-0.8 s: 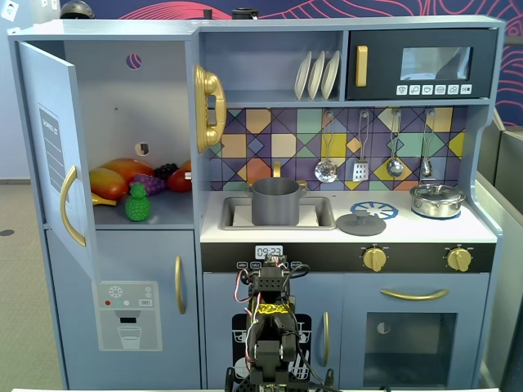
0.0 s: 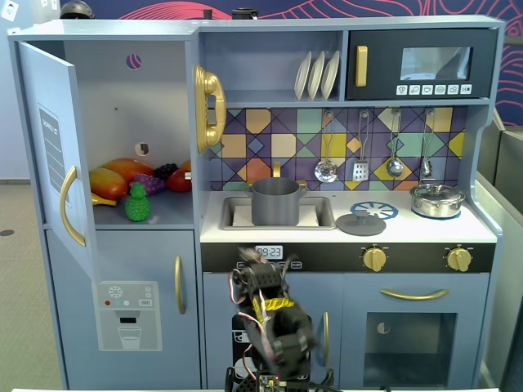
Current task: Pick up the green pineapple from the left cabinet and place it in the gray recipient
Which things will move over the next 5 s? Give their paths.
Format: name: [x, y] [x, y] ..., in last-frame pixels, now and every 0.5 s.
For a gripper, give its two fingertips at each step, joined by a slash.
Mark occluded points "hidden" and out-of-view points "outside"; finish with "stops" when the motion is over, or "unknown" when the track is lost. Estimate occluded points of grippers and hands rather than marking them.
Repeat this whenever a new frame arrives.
green toy pineapple: [138, 203] [138, 203] [138, 203] [138, 203] [138, 203] [140, 201] [126, 198] [213, 168] hidden hidden hidden
black robot gripper: [244, 256]/[249, 254] [203, 241]/[216, 237] [163, 227]/[183, 221] [123, 212]/[150, 204] [116, 210]/[148, 201] [124, 210]/[149, 201] [110, 207]/[135, 200] [202, 179]/[223, 173] [251, 165]/[272, 164] [256, 170]/[284, 169] [260, 192]/[280, 191]

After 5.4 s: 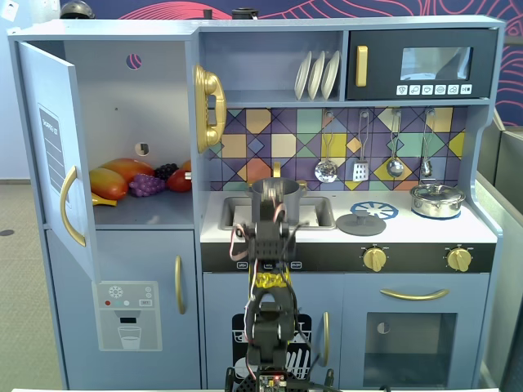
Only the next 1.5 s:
black robot gripper: [264, 212]/[275, 212] [270, 255]/[276, 255] [270, 261]/[276, 261] [270, 261]/[276, 261]

